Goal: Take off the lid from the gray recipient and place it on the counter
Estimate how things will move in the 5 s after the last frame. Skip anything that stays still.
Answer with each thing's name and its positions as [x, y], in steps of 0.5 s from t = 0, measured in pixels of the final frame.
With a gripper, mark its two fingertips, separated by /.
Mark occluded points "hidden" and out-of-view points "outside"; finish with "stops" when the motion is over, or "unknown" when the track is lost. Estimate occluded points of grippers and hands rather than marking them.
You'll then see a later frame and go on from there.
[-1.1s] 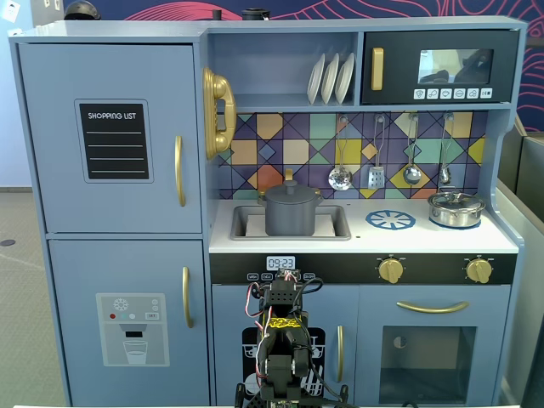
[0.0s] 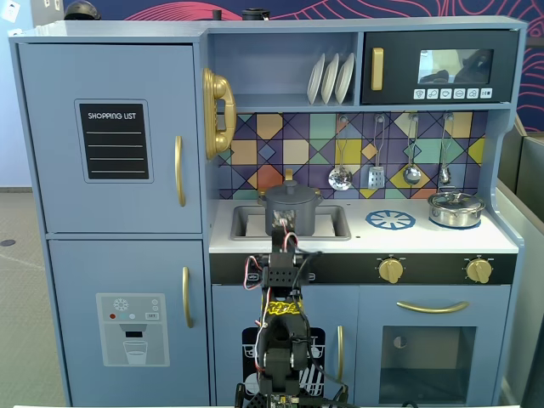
gray round lid with knob: [291, 193] [291, 193] [291, 193] [291, 193] [292, 189] [294, 178] [349, 186] [387, 221] [386, 231] stops
black robot gripper: [280, 244]/[289, 244] [274, 199]/[292, 199] [277, 187]/[296, 187] [282, 184]/[298, 184] [286, 181]/[297, 181] [288, 170]/[299, 170] [344, 177]/[354, 180] [382, 212]/[391, 216] [382, 220]/[392, 225] [377, 220]/[391, 225] [368, 209]/[384, 217]

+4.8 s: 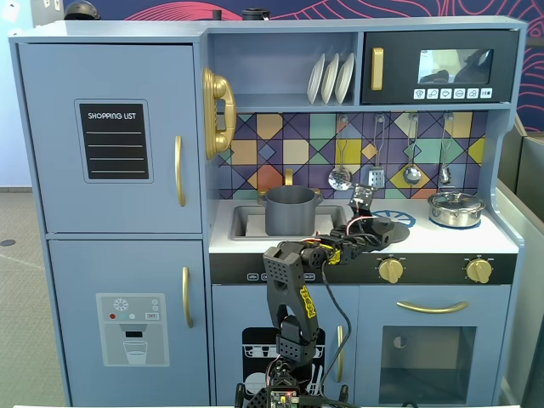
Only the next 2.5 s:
black robot gripper: [375, 218]/[392, 225] [357, 196]/[373, 204] [297, 241]/[311, 242] [282, 286]/[293, 286] [280, 296]/[289, 296] [280, 297]/[288, 297]

